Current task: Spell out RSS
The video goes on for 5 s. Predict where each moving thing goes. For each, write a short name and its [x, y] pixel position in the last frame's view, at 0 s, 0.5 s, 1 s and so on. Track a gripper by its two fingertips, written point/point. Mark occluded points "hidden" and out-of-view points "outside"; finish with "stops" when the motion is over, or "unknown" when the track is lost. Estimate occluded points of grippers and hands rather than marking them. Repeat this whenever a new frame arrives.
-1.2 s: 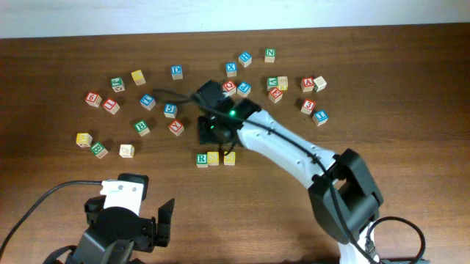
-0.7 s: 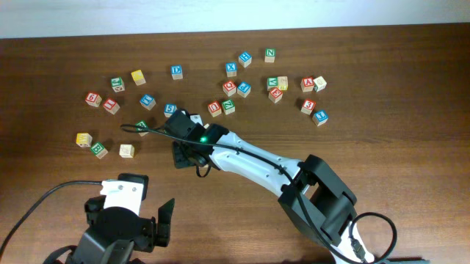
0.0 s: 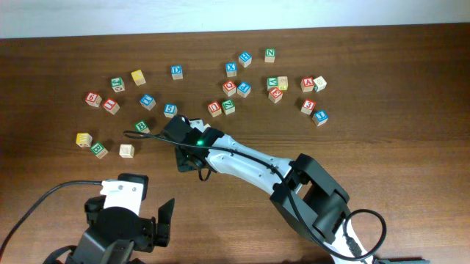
robot's left gripper: [121, 193]/[169, 200] [122, 193]/[169, 200] [122, 193]/[169, 200] [121, 193]/[169, 200] [122, 193]/[169, 199] [169, 148]/[187, 150] [192, 155]/[192, 155] [197, 161]/[197, 161] [198, 162]/[198, 162] [198, 162]/[198, 162] [167, 129]/[167, 129]
robot's right gripper: [192, 160]/[192, 160] [198, 153]/[198, 153] [201, 156]/[201, 156] [239, 113]/[239, 113] [277, 122]/[277, 122] [277, 130]/[277, 130] [242, 116]/[242, 116] [227, 137]/[227, 137] [223, 145]/[223, 145] [225, 149]/[225, 149] [268, 98]/[268, 98]

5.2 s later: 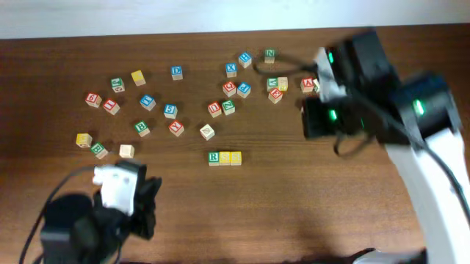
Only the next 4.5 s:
robot's left gripper: [158, 173]/[158, 173] [136, 197]/[178, 209] [127, 205]/[172, 219] [132, 167]/[173, 175] [129, 164]/[169, 169] stops
robot's right gripper: [296, 112]/[296, 112] [315, 195]/[356, 190] [315, 195]/[356, 189] [315, 195]/[356, 190] [315, 195]/[356, 190] [315, 195]/[356, 190] [303, 162]/[343, 151] [298, 168]/[336, 148] [298, 173]/[333, 156] [298, 173]/[333, 156]

